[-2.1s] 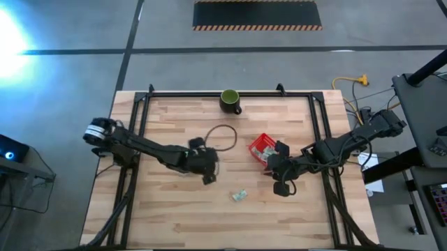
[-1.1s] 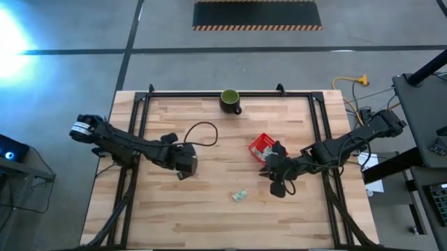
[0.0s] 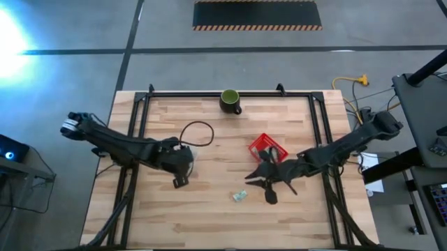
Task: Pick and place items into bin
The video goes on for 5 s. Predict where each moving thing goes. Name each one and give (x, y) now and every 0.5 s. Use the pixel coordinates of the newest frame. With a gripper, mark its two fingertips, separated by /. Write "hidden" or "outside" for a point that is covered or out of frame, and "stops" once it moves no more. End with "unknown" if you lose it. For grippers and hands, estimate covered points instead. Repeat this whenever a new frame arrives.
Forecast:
small pale green packet: (240, 195) (240, 195) (240, 195) hidden hidden hidden hidden hidden hidden (261, 154) (259, 152)
robot's left gripper: (188, 161)/(189, 166) (187, 160)/(189, 165) (188, 162)/(190, 166) (188, 162)/(190, 166) (188, 162)/(190, 166) (189, 161)/(190, 166) (190, 161)/(192, 166) (193, 157)/(194, 162) (194, 156)/(196, 161) (195, 156)/(197, 161) (206, 156)/(208, 161)
robot's right gripper: (247, 182)/(246, 178) (239, 199)/(237, 191) (237, 204)/(235, 194) (235, 205)/(234, 195) (238, 198)/(237, 193) (237, 192)/(237, 192) (235, 178)/(235, 178) (252, 151)/(252, 151) (265, 147)/(265, 147) (265, 148)/(266, 145) (261, 149)/(264, 143)

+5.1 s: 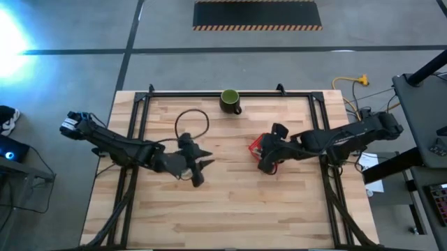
robot's left gripper: (211, 154)/(213, 159) (226, 150)/(225, 156) (201, 137)/(201, 143) (181, 137)/(180, 142) (174, 137)/(174, 142) (171, 140)/(171, 144) (172, 140)/(171, 145) (177, 146)/(177, 150) stops
robot's right gripper: (258, 149)/(261, 143) (258, 144)/(258, 137) (278, 141)/(278, 136) (286, 146)/(286, 142) (291, 140)/(290, 137) (287, 146)/(286, 144) (286, 136)/(286, 134) (283, 140)/(283, 138) (280, 144)/(280, 142) stops

